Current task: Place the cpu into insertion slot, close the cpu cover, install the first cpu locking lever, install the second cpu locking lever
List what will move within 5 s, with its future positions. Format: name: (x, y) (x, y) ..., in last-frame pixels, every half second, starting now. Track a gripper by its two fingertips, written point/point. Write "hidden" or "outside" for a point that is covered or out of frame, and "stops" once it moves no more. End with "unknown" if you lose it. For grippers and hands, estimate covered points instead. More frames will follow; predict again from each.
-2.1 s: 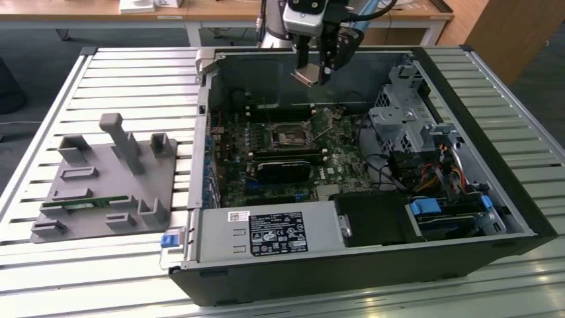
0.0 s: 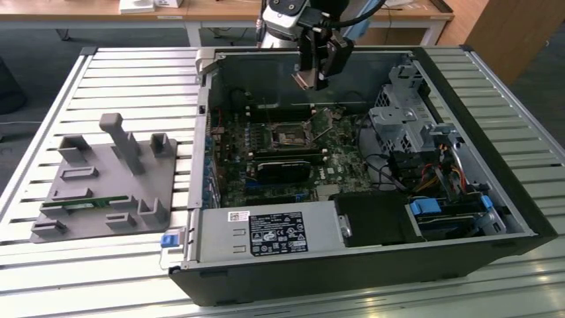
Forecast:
silver CPU chip: (307, 78) (306, 79) (305, 80) (303, 82) (302, 84) (301, 86) (300, 88) (300, 91) (299, 94) (299, 96) (298, 99)
gripper: (319, 95)/(306, 79) (318, 97)/(306, 81) (315, 98)/(304, 82) (313, 99)/(303, 83) (312, 101)/(303, 85) (310, 104)/(303, 87) (309, 106)/(302, 89) (308, 108)/(302, 91) (307, 111)/(301, 94) (306, 114)/(300, 97) (306, 116)/(300, 99)

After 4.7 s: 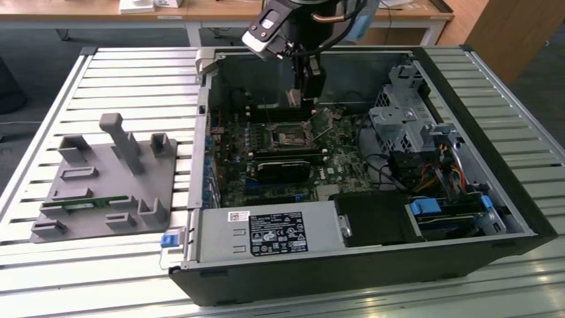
silver CPU chip: (298, 97) (298, 100) (297, 102) (296, 105) (296, 107) (296, 110) (295, 113) (295, 115) (294, 117) (294, 120) (294, 122)
gripper: (306, 115)/(300, 98) (306, 117)/(300, 100) (305, 120)/(300, 103) (304, 122)/(299, 105) (303, 124)/(298, 108) (302, 128)/(298, 111) (301, 130)/(297, 113) (301, 132)/(297, 115) (301, 135)/(296, 118) (300, 137)/(296, 121) (300, 139)/(296, 123)

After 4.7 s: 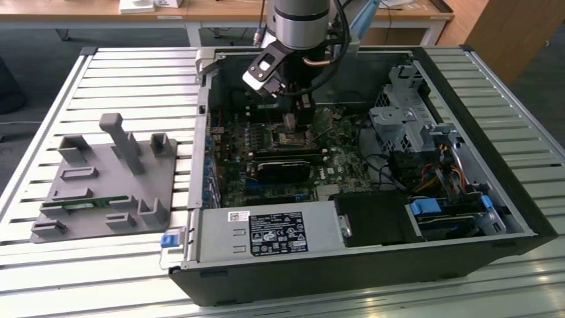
silver CPU chip: (294, 121) (294, 123) (294, 125) (294, 126) (294, 128) (294, 128) (293, 129) (292, 131) stops
gripper: (300, 138)/(296, 122) (300, 140)/(296, 124) (300, 142)/(295, 126) (299, 143)/(295, 127) (299, 145)/(295, 129) (299, 145)/(294, 129) (297, 145)/(293, 129) (296, 147)/(292, 131) stops

